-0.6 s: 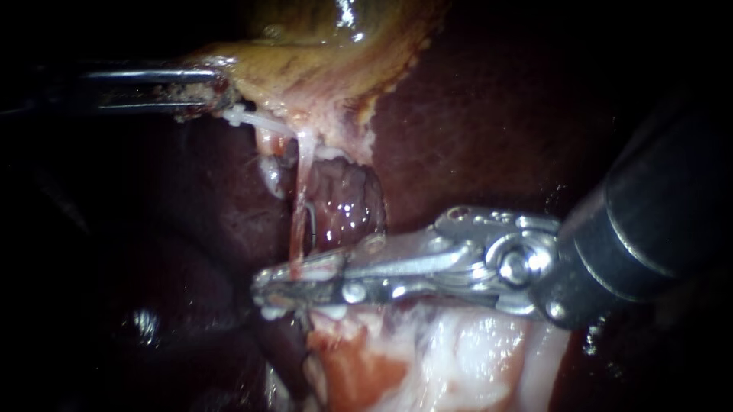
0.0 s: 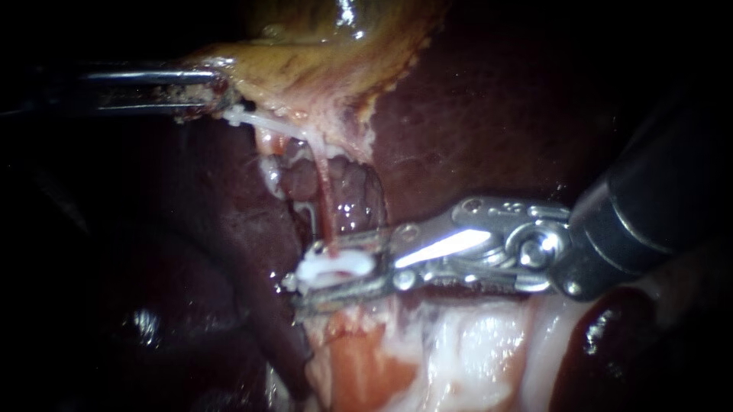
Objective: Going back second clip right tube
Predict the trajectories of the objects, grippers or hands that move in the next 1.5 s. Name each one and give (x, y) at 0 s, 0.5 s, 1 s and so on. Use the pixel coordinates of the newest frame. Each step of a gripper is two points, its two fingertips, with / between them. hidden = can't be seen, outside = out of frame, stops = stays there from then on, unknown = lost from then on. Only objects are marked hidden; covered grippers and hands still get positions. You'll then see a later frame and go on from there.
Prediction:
yellow gallbladder with tube: (329, 66) (326, 65) (326, 65) (342, 75)
left gripper: (223, 74)/(223, 104) (222, 76)/(222, 105) (222, 76)/(222, 105) (255, 109)/(253, 135)
right gripper: (312, 247)/(294, 307) (352, 227)/(337, 296) (442, 205)/(433, 278) (450, 201)/(443, 277)

